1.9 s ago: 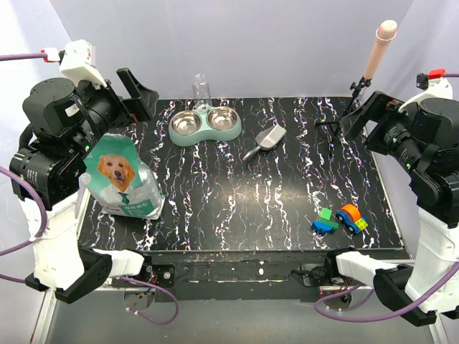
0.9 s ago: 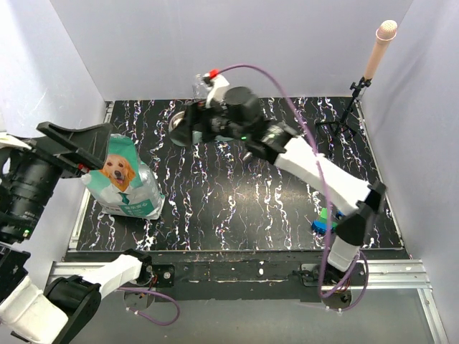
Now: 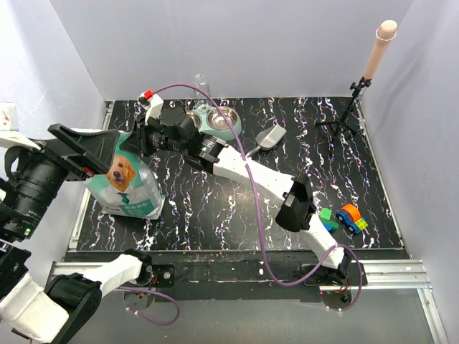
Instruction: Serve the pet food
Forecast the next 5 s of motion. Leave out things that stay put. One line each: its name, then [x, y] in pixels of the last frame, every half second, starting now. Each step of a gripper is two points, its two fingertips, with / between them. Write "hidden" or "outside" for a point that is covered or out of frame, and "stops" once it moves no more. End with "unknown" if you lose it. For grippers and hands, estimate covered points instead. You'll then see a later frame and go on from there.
teal dog food bag: [119, 175] [155, 176] [213, 186] [250, 192] [251, 194] [248, 198] [248, 198] stops
robot's left gripper: [87, 134]/[118, 128] [86, 133]/[118, 122] [136, 143]/[160, 127] [210, 153]/[224, 133] [226, 163]/[239, 140] [236, 160]/[243, 149] [240, 151]/[242, 148] [242, 150]/[243, 149] [238, 153]/[239, 152] [230, 150]/[236, 142] [232, 150]/[237, 143]
robot's right gripper: [122, 145]/[123, 144] [155, 153]/[155, 153] [238, 171]/[238, 171] [284, 178]/[284, 178] [271, 175]/[271, 175] [267, 184]/[267, 184] [253, 173]/[264, 170] [246, 161]/[249, 162] [242, 164]/[242, 164] [238, 164]/[239, 165] [249, 165]/[251, 166]

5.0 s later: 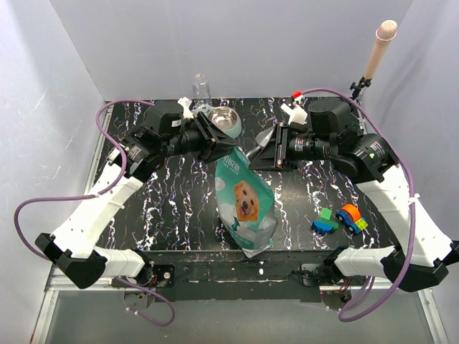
robot's left gripper: [232, 150]/[237, 143] [231, 150]/[238, 142] [232, 149]/[238, 140] [232, 149]/[238, 140] [229, 157]/[234, 148] [235, 165]/[240, 156] [245, 167]/[249, 159] [245, 167]/[250, 157] [248, 165]/[250, 160] stops
robot's right gripper: [249, 165]/[251, 166] [253, 167]/[255, 167] [256, 166]/[257, 167] [249, 172]/[252, 172] [248, 173]/[248, 173] [252, 164]/[252, 164] [251, 164]/[251, 164] [253, 163]/[253, 163] [253, 163]/[253, 163] [258, 159]/[258, 159] [254, 165]/[256, 165]

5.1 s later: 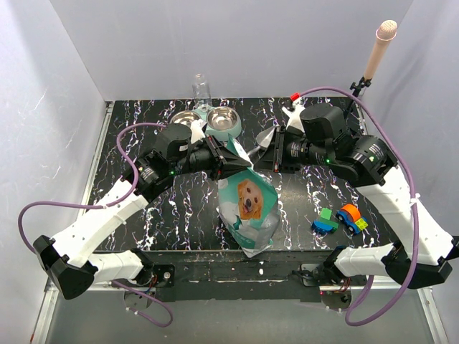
robot's left gripper: [250, 165]/[250, 163] [250, 165]/[252, 162] [246, 166]/[251, 155] [247, 165]/[250, 156] [254, 166]/[255, 163] [254, 165]/[255, 164] [254, 165]/[254, 164] [251, 162]/[255, 155] [250, 162]/[255, 154] [245, 167]/[250, 158] [255, 171]/[261, 162]
robot's right gripper: [254, 166]/[256, 166] [249, 171]/[252, 171] [255, 166]/[255, 166] [258, 163]/[258, 163] [255, 166]/[255, 166] [255, 168]/[257, 168] [254, 167]/[254, 167] [258, 159]/[258, 159] [259, 162]/[259, 161] [261, 169]/[265, 168] [257, 170]/[261, 170]

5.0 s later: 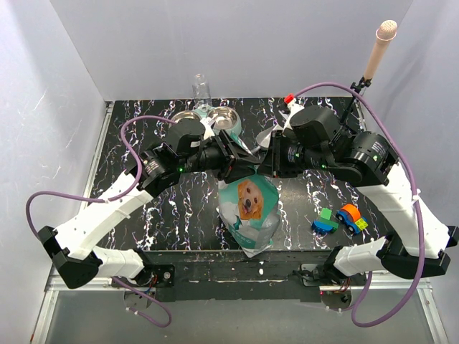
robot's left gripper: [255, 171]/[260, 162] [258, 167]/[259, 165] [258, 166]/[258, 165] [256, 168]/[256, 168] [252, 172]/[254, 169] [250, 174]/[254, 165] [247, 173]/[251, 167] [241, 171]/[244, 165] [248, 169]/[249, 167] [249, 168]/[249, 167] [245, 171]/[250, 164]
robot's right gripper: [257, 170]/[261, 170] [261, 168]/[265, 168] [263, 161]/[267, 161] [257, 168]/[263, 168] [253, 173]/[253, 173] [253, 173]/[253, 173] [252, 173]/[252, 173] [252, 173]/[252, 173] [251, 174]/[251, 174] [245, 176]/[247, 176] [248, 175]/[248, 175]

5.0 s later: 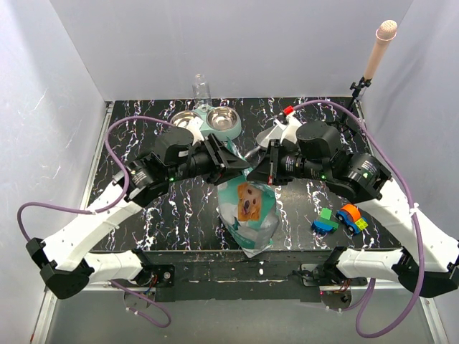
robot's left gripper: [243, 171]/[249, 165] [241, 174]/[246, 168] [247, 167]/[249, 164] [255, 165]/[256, 164] [257, 161]/[258, 161] [225, 141]/[233, 133] [230, 146]/[236, 142] [233, 151]/[236, 148] [238, 149]/[238, 148] stops
robot's right gripper: [248, 176]/[248, 176] [247, 173]/[247, 173] [253, 174]/[253, 174] [255, 176]/[255, 176] [256, 170]/[256, 170] [251, 173]/[251, 173] [249, 174]/[249, 174] [249, 174]/[249, 174] [245, 166]/[250, 164] [242, 156]/[249, 154] [243, 149]/[251, 146]

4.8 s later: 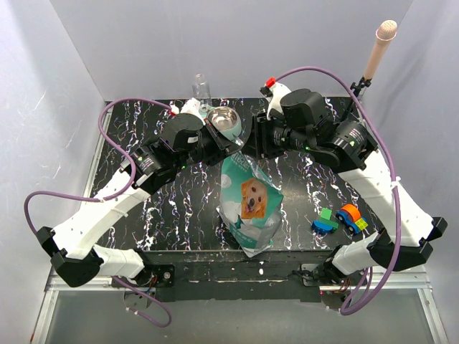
robot's right gripper: [242, 150]/[252, 147] [242, 150]/[249, 147] [244, 150]/[245, 150] [258, 143]/[258, 143] [250, 147]/[250, 147] [248, 148]/[248, 148] [248, 149]/[248, 149] [249, 147]/[249, 147] [249, 147]/[249, 147] [255, 163]/[260, 159] [255, 178]/[259, 176]

